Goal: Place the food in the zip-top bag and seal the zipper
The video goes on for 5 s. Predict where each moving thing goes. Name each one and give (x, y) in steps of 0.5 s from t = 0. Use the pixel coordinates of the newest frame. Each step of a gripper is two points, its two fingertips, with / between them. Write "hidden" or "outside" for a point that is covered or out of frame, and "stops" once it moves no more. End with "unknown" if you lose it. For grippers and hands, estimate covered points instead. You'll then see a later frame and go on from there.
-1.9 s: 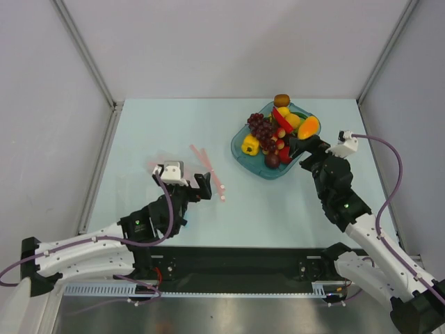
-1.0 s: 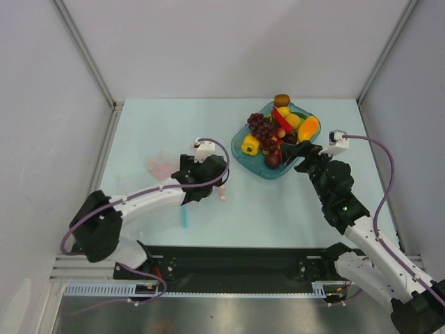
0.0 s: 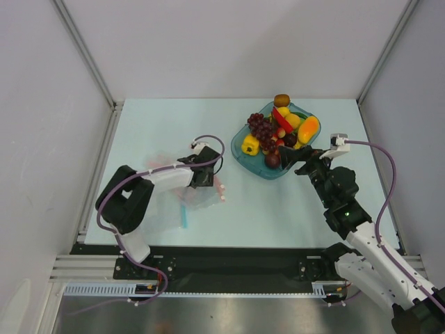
clear zip-top bag with pink zipper: (186, 181) (186, 181) (189, 179) (172, 183) (177, 187) (212, 188) (229, 185) (226, 207) stops
robot's left gripper: (189, 181)/(205, 182) (197, 181)/(197, 181) (191, 167)/(191, 167) (160, 167)/(160, 167) (177, 171)/(177, 171) (218, 173)/(218, 173) (213, 163)/(213, 163) (172, 180)/(196, 175) (228, 200)/(247, 216) (250, 214)/(260, 229) (259, 219)/(265, 227)
robot's right gripper: (280, 146)/(300, 147) (279, 146)/(299, 146) (263, 153)/(282, 149) (244, 164)/(260, 155) (225, 176)/(238, 163) (240, 164)/(257, 154) (257, 156)/(276, 150) (257, 156)/(276, 150) (280, 146)/(302, 148) (296, 145)/(317, 154) (298, 145)/(319, 154)

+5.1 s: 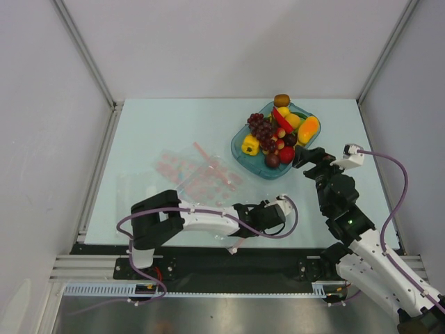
clear zip-top bag with pink zipper: (226, 207) (219, 198) (206, 185) (198, 178) (198, 178) (201, 180) (204, 180) (204, 180) (199, 171) (195, 167) (192, 166)
robot's left gripper: (256, 216)/(260, 223) (254, 215)/(254, 215) (231, 183)/(231, 183) (215, 175)/(215, 175) (216, 174)/(216, 174) (219, 175)/(219, 175) (216, 178)/(221, 178) (220, 178)/(220, 178) (193, 166)/(193, 166) (197, 167)/(197, 167) (197, 166)/(197, 166)
robot's right gripper: (298, 145)/(319, 154) (297, 146)/(318, 154) (277, 150)/(294, 152) (230, 172)/(241, 168) (220, 179)/(230, 175) (226, 175)/(226, 175) (228, 175)/(228, 175) (228, 174)/(228, 174) (237, 167)/(239, 167) (230, 170)/(241, 167) (230, 167)/(246, 162)

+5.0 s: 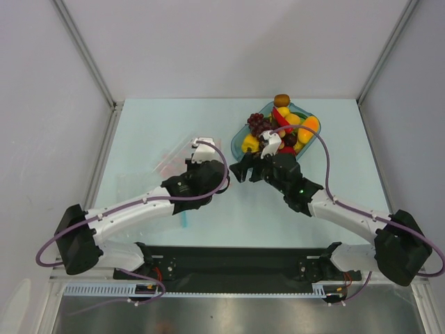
clear zip-top bag with pink zipper: (192, 166) (191, 164) (191, 164) (193, 166) (201, 172) (209, 170) (210, 169) (214, 170) (212, 172) (211, 172) (215, 174)
bunch of purple grapes: (263, 131) (263, 131) (262, 132) (259, 135) (259, 141) (257, 155) (254, 162) (250, 172) (243, 176) (242, 180) (244, 182)
robot's left gripper: (197, 166)/(197, 166) (198, 165)/(198, 165) (199, 166)/(199, 166) (202, 168)/(202, 168) (210, 170)/(210, 170) (220, 167)/(220, 167) (219, 164)/(219, 164) (226, 167)/(226, 167) (225, 167)/(225, 167) (232, 170)/(232, 170) (246, 178)/(246, 178)
robot's right gripper: (231, 166)/(248, 161) (249, 135)/(271, 134) (252, 133)/(273, 130) (263, 137)/(271, 136) (261, 148)/(268, 148) (262, 153)/(268, 153) (251, 161)/(256, 160) (238, 170)/(244, 170) (236, 167)/(239, 167) (234, 170)/(237, 171) (243, 164)/(245, 167)

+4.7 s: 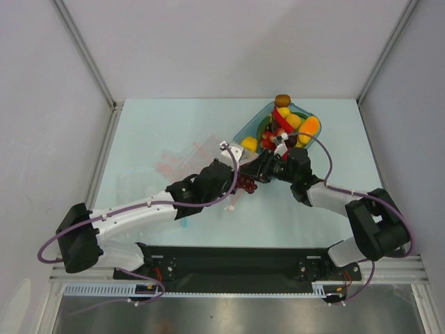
clear zip-top bag with pink zipper: (212, 172) (217, 175) (221, 178) (213, 179) (205, 179) (198, 178) (196, 175) (200, 168) (204, 162) (198, 161) (198, 170)
bunch of purple grapes: (243, 181) (245, 182) (247, 183) (236, 189) (225, 191) (215, 191) (214, 189) (213, 176) (211, 173) (196, 182) (194, 182)
robot's left gripper: (238, 174)/(238, 174) (249, 180)/(249, 180) (251, 182)/(251, 182) (232, 173)/(232, 173) (218, 168)/(218, 168) (208, 168)/(208, 168) (205, 167)/(205, 167) (204, 165)/(204, 165) (206, 138)/(206, 138) (188, 137)/(188, 137) (202, 159)/(202, 159)
robot's right gripper: (238, 170)/(241, 172) (244, 163)/(247, 166) (237, 167)/(242, 170) (235, 159)/(250, 161) (236, 164)/(246, 163) (227, 181)/(235, 176) (227, 183)/(231, 181) (223, 174)/(223, 174) (233, 139)/(233, 139) (224, 146)/(224, 146) (236, 149)/(251, 150)

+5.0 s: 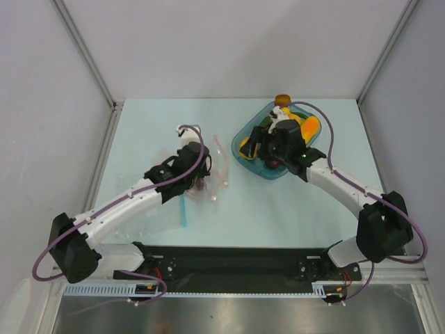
clear zip-top bag with pink zipper: (198, 171) (199, 171) (198, 172) (199, 173) (200, 174) (202, 175) (204, 177) (202, 178) (199, 177) (203, 177) (209, 177)
bunch of purple grapes: (195, 182) (196, 182) (196, 182) (197, 183) (197, 183) (198, 184) (199, 186) (198, 186) (196, 184) (199, 182) (205, 180)
yellow bell pepper: (248, 149) (248, 149) (247, 150) (252, 150) (244, 157) (230, 167) (225, 172) (220, 175) (214, 179) (214, 184) (218, 187)
robot's left gripper: (202, 162)/(202, 162) (206, 161)/(206, 161) (206, 161)/(206, 161) (207, 164)/(207, 164) (208, 163)/(208, 163) (212, 165)/(212, 165) (220, 165)/(220, 165) (217, 164)/(217, 164) (207, 162)/(207, 162) (204, 161)/(204, 161) (210, 165)/(210, 165)
robot's right gripper: (241, 150)/(256, 151) (244, 135)/(264, 138) (240, 142)/(258, 145) (246, 145)/(260, 148) (241, 157)/(255, 156) (226, 170)/(239, 162) (221, 173)/(232, 167) (222, 176)/(237, 170) (230, 170)/(244, 166) (238, 168)/(239, 168) (242, 162)/(256, 161)

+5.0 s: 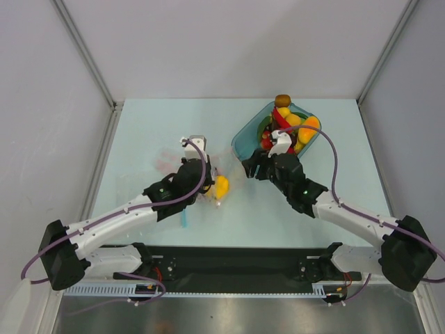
dark red round fruit: hidden (273, 161) (272, 161) (271, 161) (271, 161) (271, 161) (269, 162) (267, 156) (245, 164) (226, 176) (224, 175)
robot's right gripper: (243, 161)/(258, 160) (263, 149)/(277, 150) (265, 151)/(281, 153) (265, 157)/(281, 159) (265, 158)/(278, 159) (266, 156)/(279, 158) (264, 159)/(277, 161) (267, 151)/(279, 152) (239, 164)/(249, 157) (223, 180)/(232, 171) (223, 178)/(231, 169)

